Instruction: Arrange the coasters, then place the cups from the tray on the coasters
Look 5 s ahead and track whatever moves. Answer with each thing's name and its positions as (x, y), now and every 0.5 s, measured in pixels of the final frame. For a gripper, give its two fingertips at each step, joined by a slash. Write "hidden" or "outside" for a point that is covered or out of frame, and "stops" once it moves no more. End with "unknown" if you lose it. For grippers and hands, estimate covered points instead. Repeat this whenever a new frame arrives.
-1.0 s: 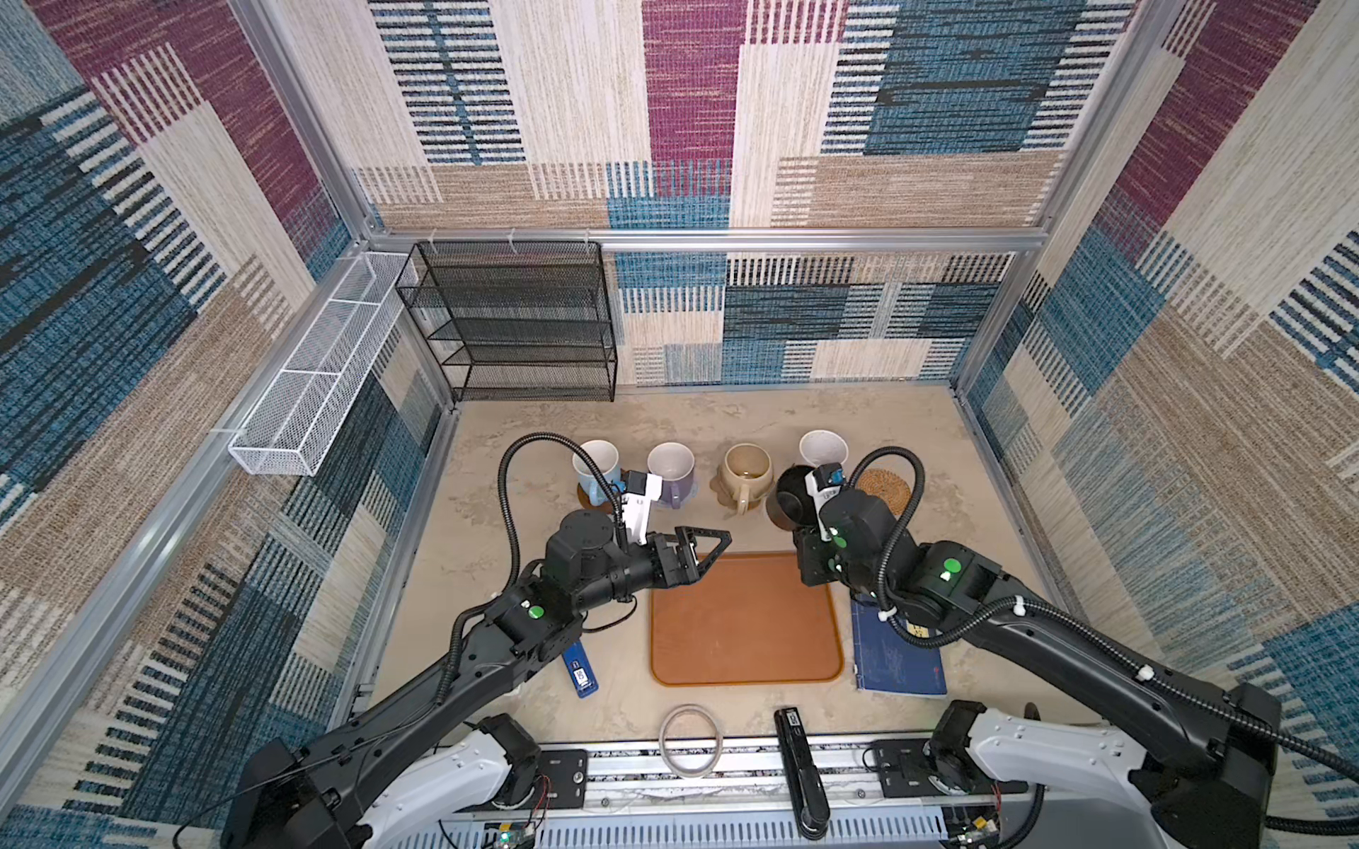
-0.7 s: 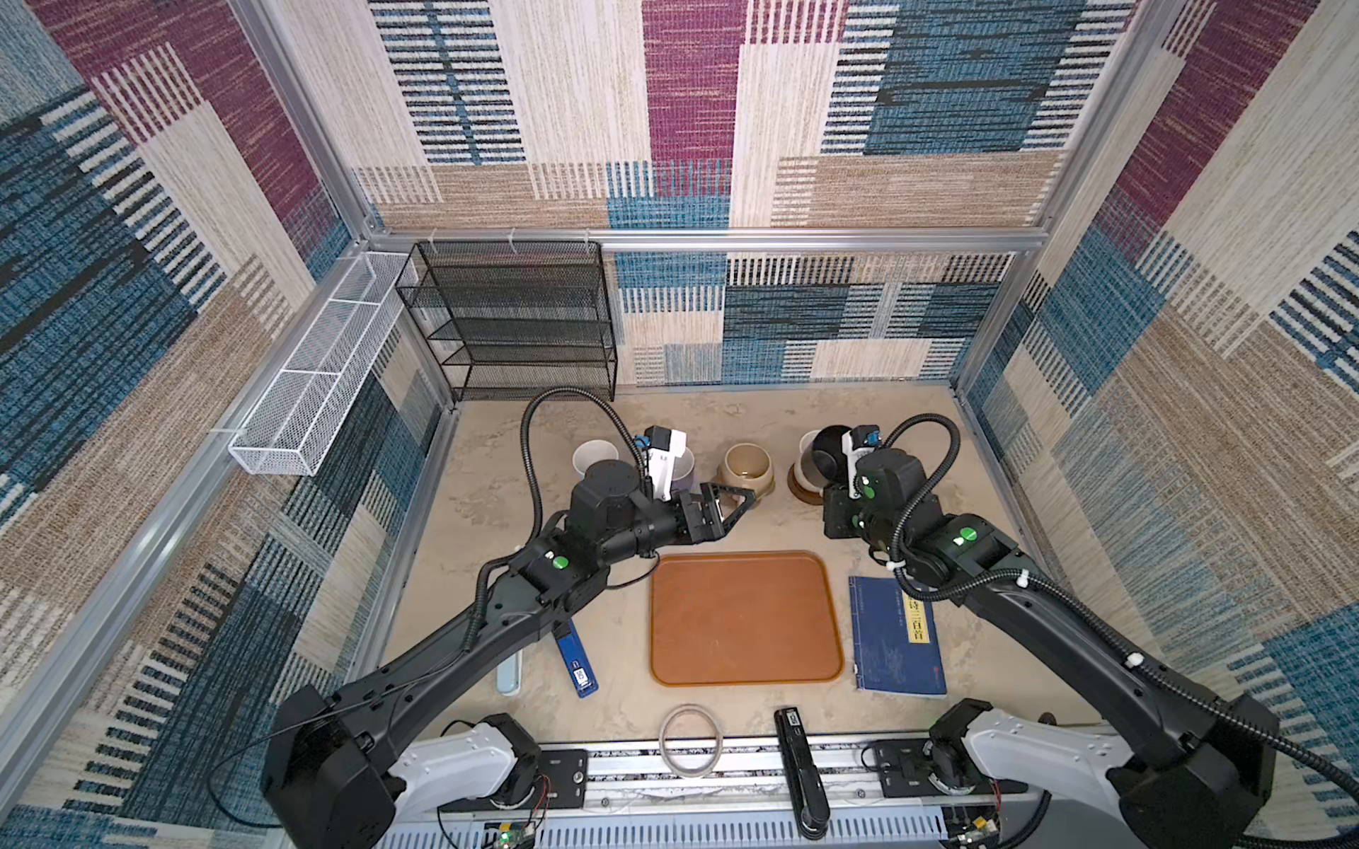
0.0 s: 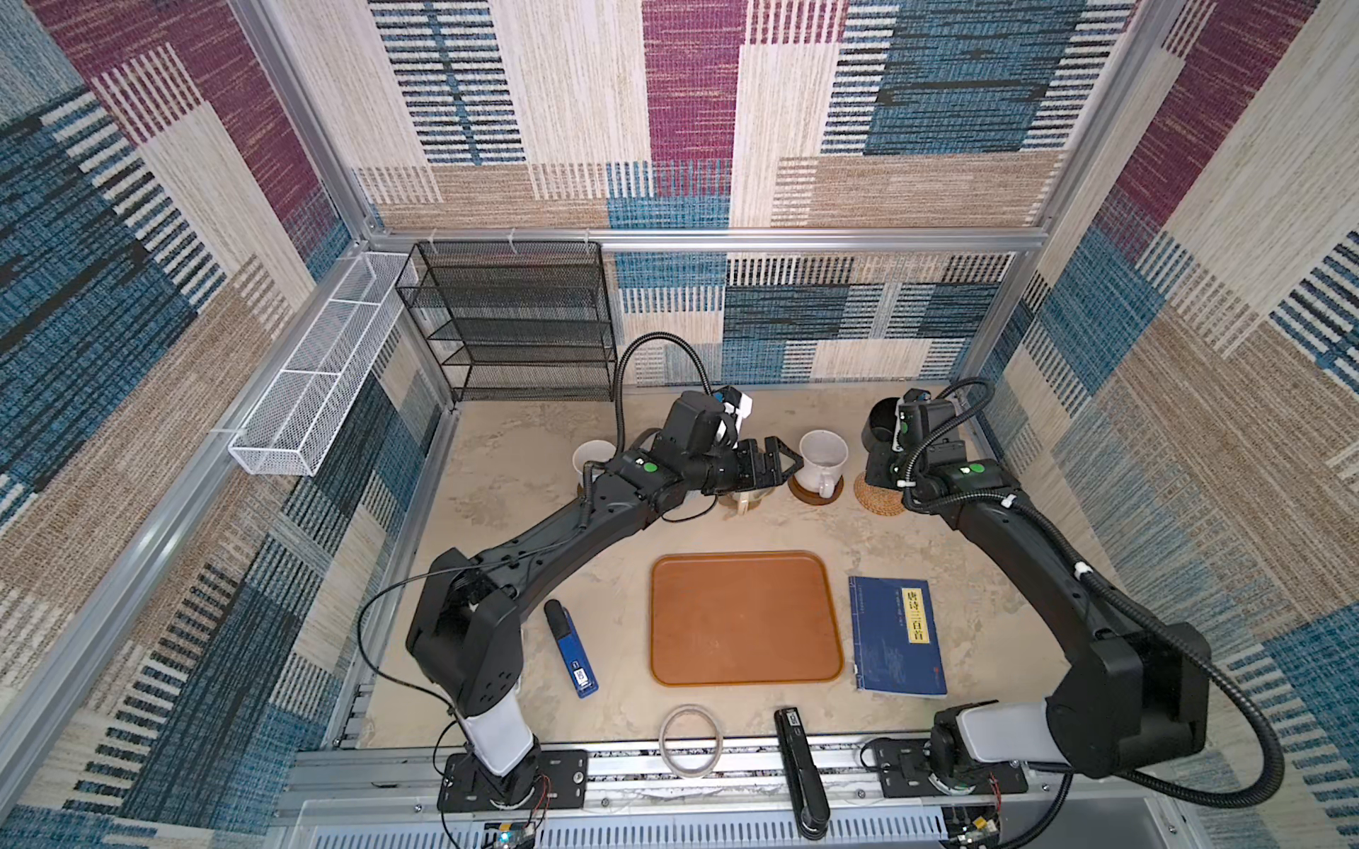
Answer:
black mug: (888, 429) (901, 458) (894, 467) stops
robot's left gripper: (759, 471)/(803, 463) (772, 476)/(816, 466) (770, 483)/(815, 473) (767, 487)/(813, 477) (768, 485)/(813, 476) (746, 481)/(795, 476) (602, 498)/(662, 505) (530, 513)/(591, 515) (503, 524)/(559, 520) (499, 519)/(552, 511) (512, 508)/(565, 505)
robot's right gripper: (879, 459)/(889, 461) (891, 487)/(900, 489) (884, 497)/(893, 499) (884, 495)/(893, 497) (883, 490)/(906, 494) (883, 478)/(935, 489) (899, 478)/(955, 492) (886, 511)/(942, 517) (876, 502)/(931, 502) stops

